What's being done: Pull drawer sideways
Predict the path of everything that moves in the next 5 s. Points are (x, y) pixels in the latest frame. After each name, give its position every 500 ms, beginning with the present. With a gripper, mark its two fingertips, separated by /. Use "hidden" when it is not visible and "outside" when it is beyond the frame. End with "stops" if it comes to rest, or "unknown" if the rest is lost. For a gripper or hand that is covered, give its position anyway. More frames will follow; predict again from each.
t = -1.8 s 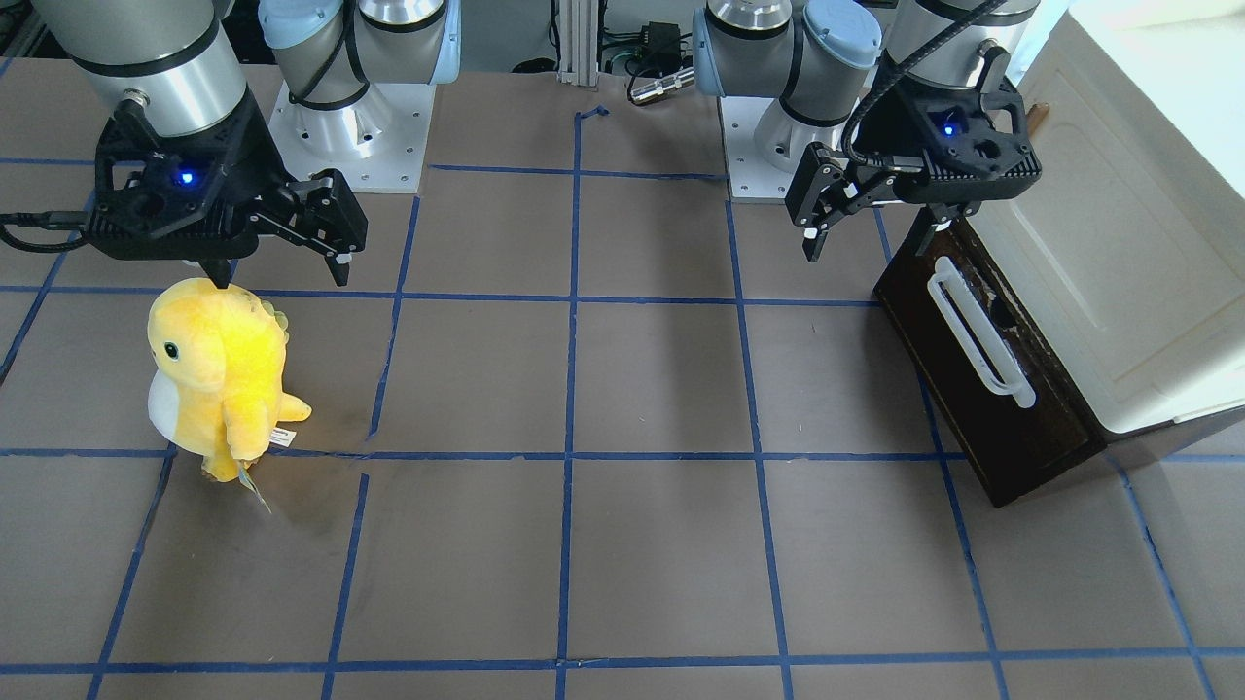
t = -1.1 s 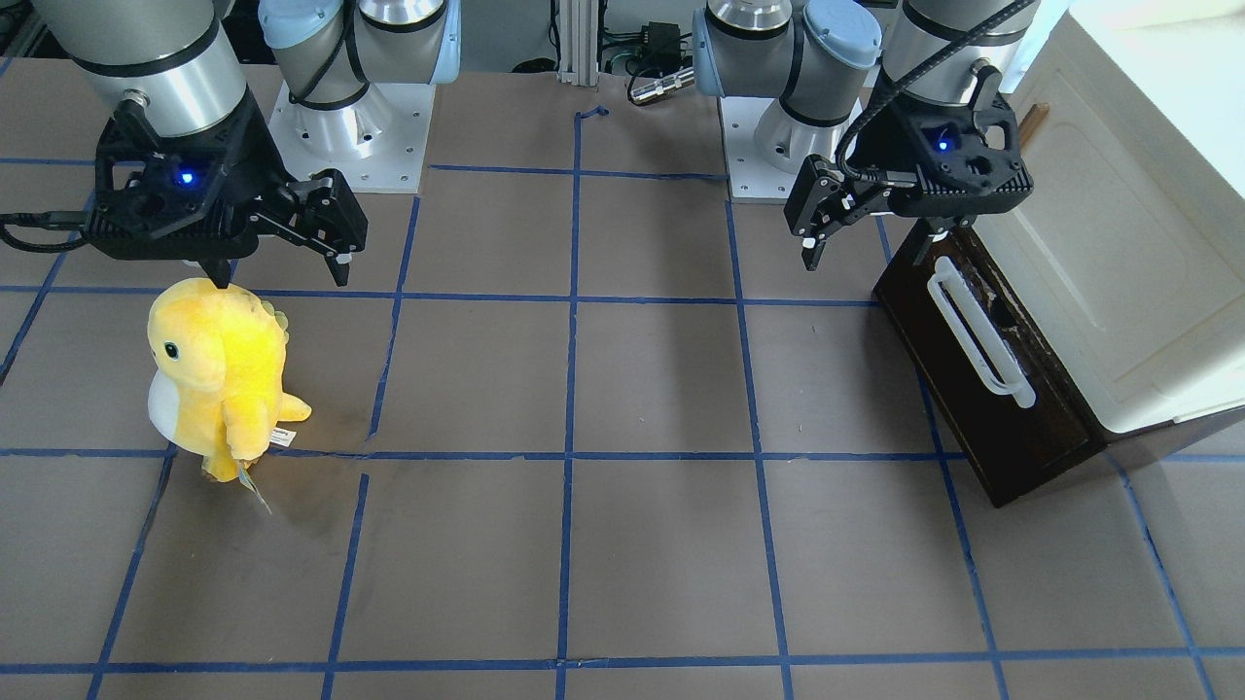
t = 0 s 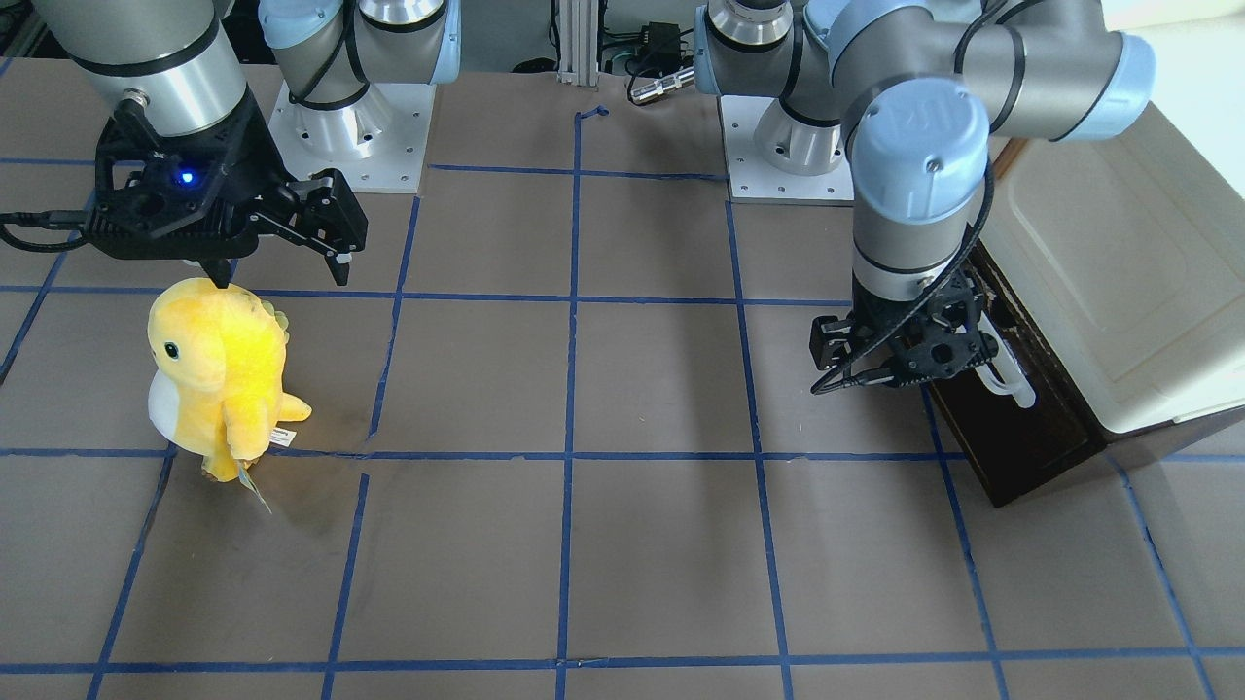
robot's left gripper: (930, 343)/(847, 369) (939, 348)/(863, 378) (961, 344)/(893, 368) (987, 340)/(923, 358) (987, 347)/(925, 362) (995, 347)/(933, 361) (998, 346)/(940, 358) (997, 346)/(947, 357) (996, 346)/(952, 356) stops

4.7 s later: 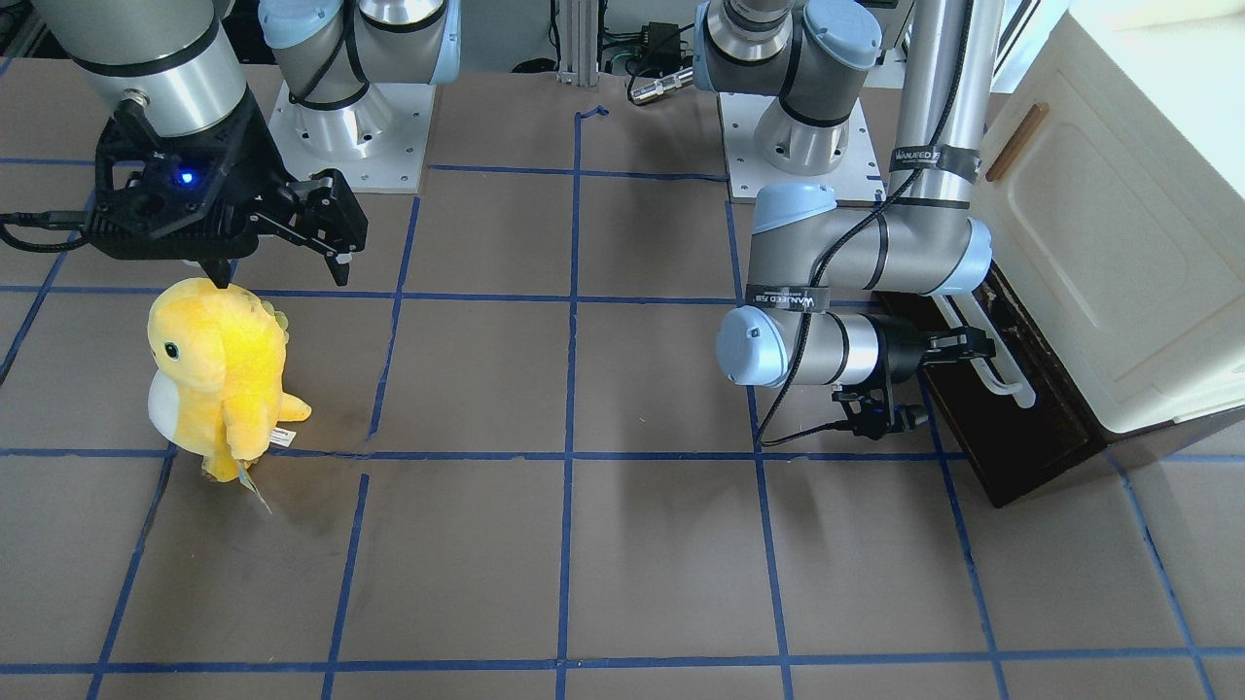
robot's left gripper: (991, 347)/(960, 354) (988, 348)/(963, 353) (989, 347)/(968, 352) (990, 347)/(971, 351) (990, 349)/(971, 354) (989, 353)/(970, 357) (983, 355)/(964, 360) (971, 363)/(952, 367) (961, 365)/(941, 369) stops

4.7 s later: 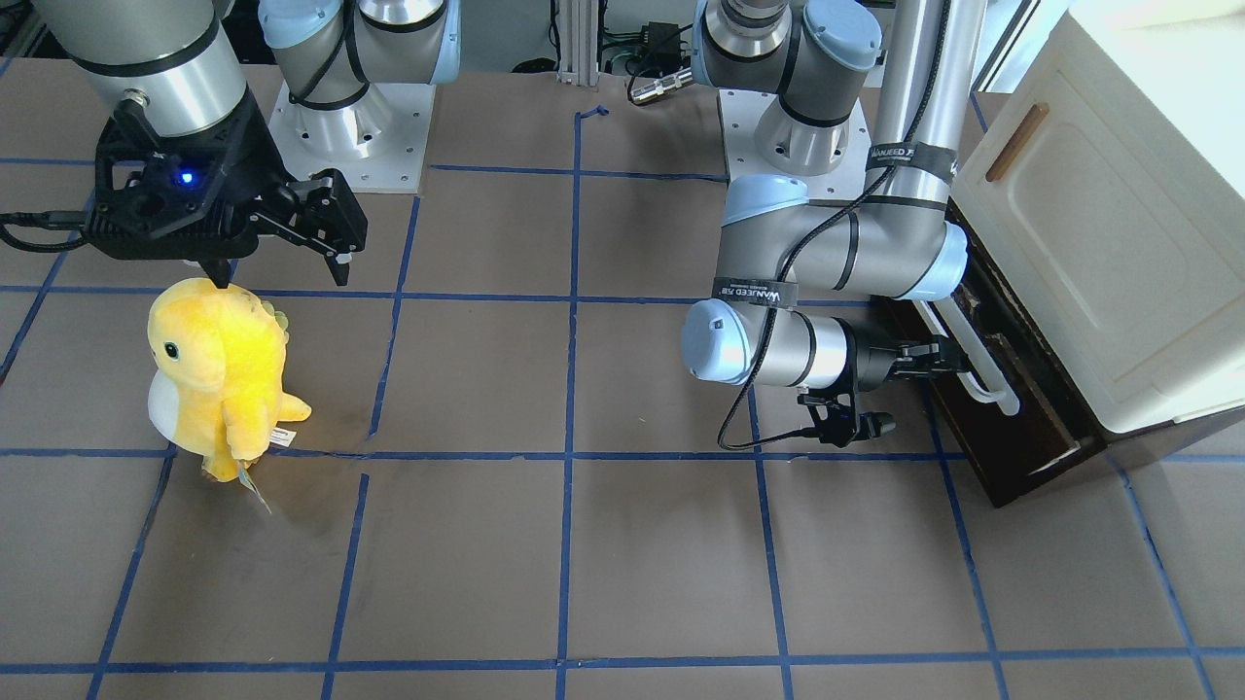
robot's left gripper: (965, 362)/(937, 368) (968, 355)/(941, 361) (968, 354)/(948, 358) (967, 355)/(950, 359) (966, 359)/(948, 363) (962, 361)/(944, 365) (955, 364)/(938, 368) (938, 370)/(926, 373) (935, 372)/(925, 374) (948, 370)/(911, 378) (950, 366)/(914, 374)

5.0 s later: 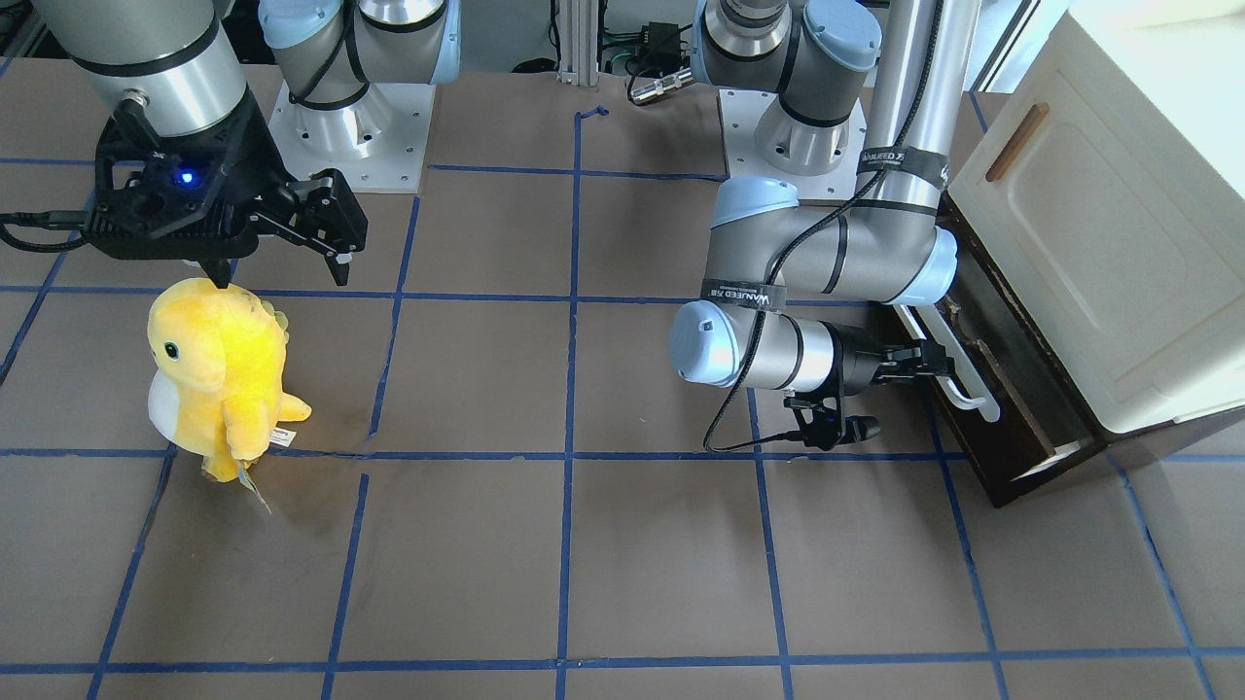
dark brown drawer with white handle: (1004, 348) (1004, 348) (1004, 348) (1004, 348) (1004, 348) (1004, 348) (1001, 349) (992, 351) (977, 352) (965, 354) (963, 355)
robot's left gripper: (950, 366)/(913, 374) (954, 365)/(918, 372) (957, 363)/(923, 370) (956, 364)/(931, 369) (955, 364)/(934, 368) (954, 363)/(936, 367) (952, 365)/(934, 369) (941, 368)/(923, 371) (921, 372)/(904, 376) (910, 373)/(893, 376) (917, 369)/(880, 377)

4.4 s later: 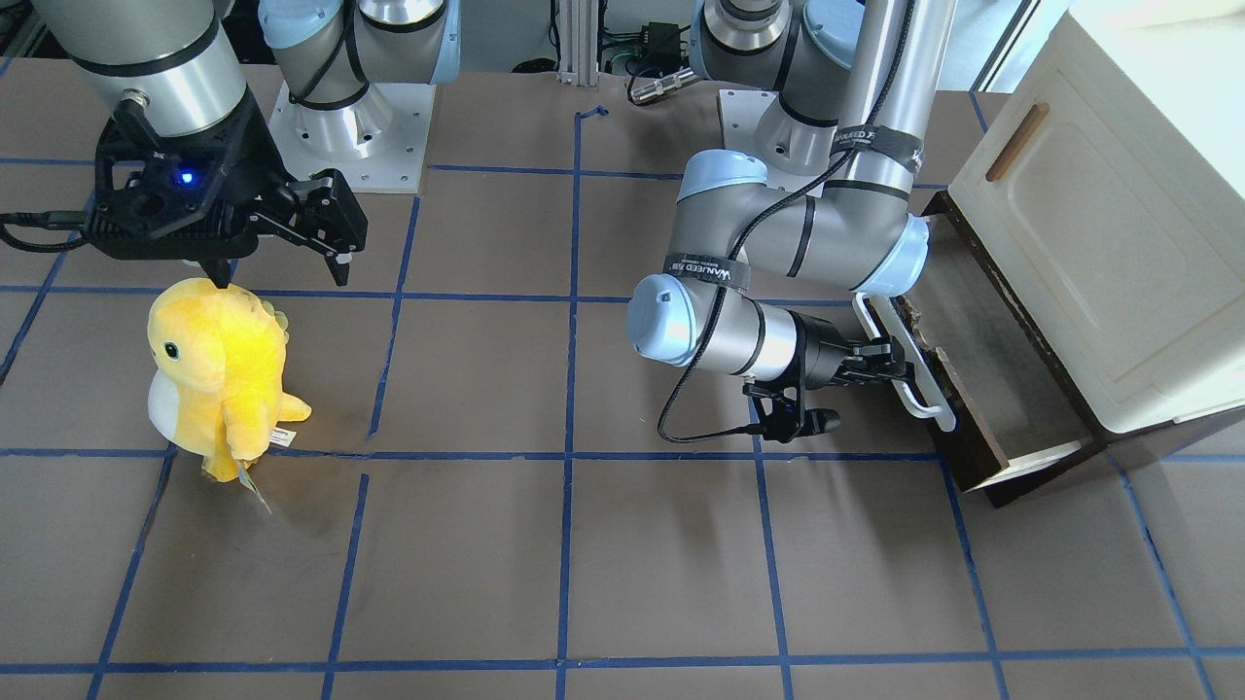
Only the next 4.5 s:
robot's left gripper: (911, 373)/(894, 376) (915, 370)/(884, 377) (891, 371)/(828, 385) (862, 338)/(772, 348) (876, 277)/(782, 277) (910, 248)/(815, 247) (924, 264)/(825, 258) stops

